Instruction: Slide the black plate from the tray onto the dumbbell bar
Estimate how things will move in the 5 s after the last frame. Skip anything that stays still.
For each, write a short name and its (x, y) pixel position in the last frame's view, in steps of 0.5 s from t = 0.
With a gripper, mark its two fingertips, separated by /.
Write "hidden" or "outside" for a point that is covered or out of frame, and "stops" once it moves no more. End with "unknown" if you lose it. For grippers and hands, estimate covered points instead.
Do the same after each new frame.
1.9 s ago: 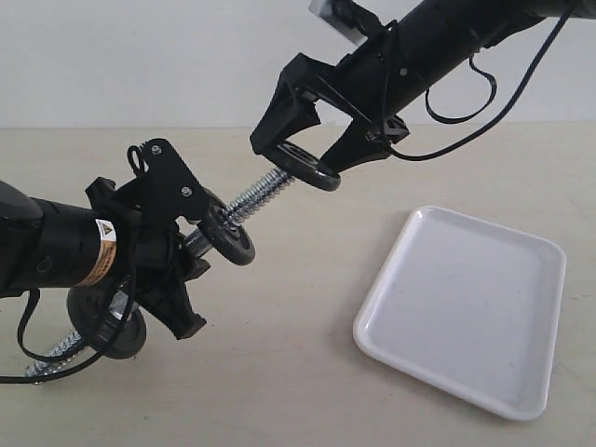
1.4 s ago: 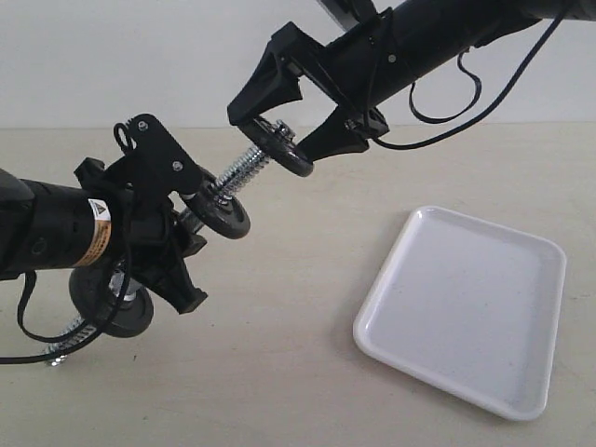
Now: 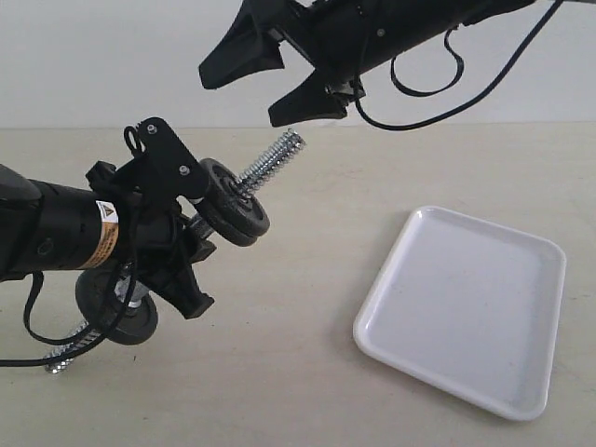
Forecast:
black weight plate: (237, 197) (233, 193) (226, 219) (224, 231) (227, 249) (212, 250) (206, 236) (223, 217) (251, 200) (311, 198) (315, 197)
chrome dumbbell bar with plates: (174, 252) (172, 249) (154, 271) (147, 280) (143, 294) (136, 293) (133, 283) (157, 266) (192, 251) (252, 248) (258, 244)
robot's left gripper: (202, 221)/(215, 240) (198, 219)/(212, 237) (187, 236)/(201, 253) (184, 245)/(198, 262) (184, 263)/(196, 279) (170, 262)/(183, 278) (167, 253)/(181, 267) (184, 239)/(199, 252) (213, 226)/(228, 236) (280, 217)/(295, 227) (287, 217)/(302, 227)
robot's right gripper: (204, 75)/(267, 114) (257, 73)/(324, 75) (311, 111)/(375, 91) (307, 108)/(374, 93) (302, 103)/(358, 93) (298, 101)/(353, 93) (298, 101)/(354, 93) (297, 100)/(354, 94) (297, 100)/(354, 94) (292, 97)/(349, 94) (291, 97)/(349, 94)

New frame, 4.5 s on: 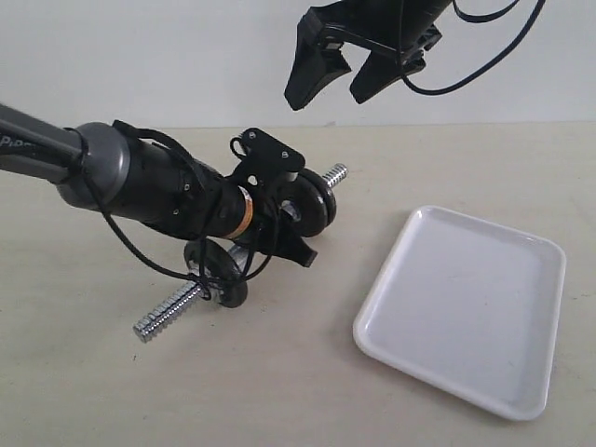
robot's left gripper: (280, 217)/(295, 227) (287, 217)/(302, 227) (286, 192)/(313, 212) (268, 164)/(310, 190) (184, 88)/(227, 110) outside outside outside outside outside outside
robot's right gripper: (292, 97)/(349, 94) (291, 97)/(349, 94) (291, 97)/(349, 94) (292, 97)/(348, 93) (292, 96)/(349, 92) outside outside stops

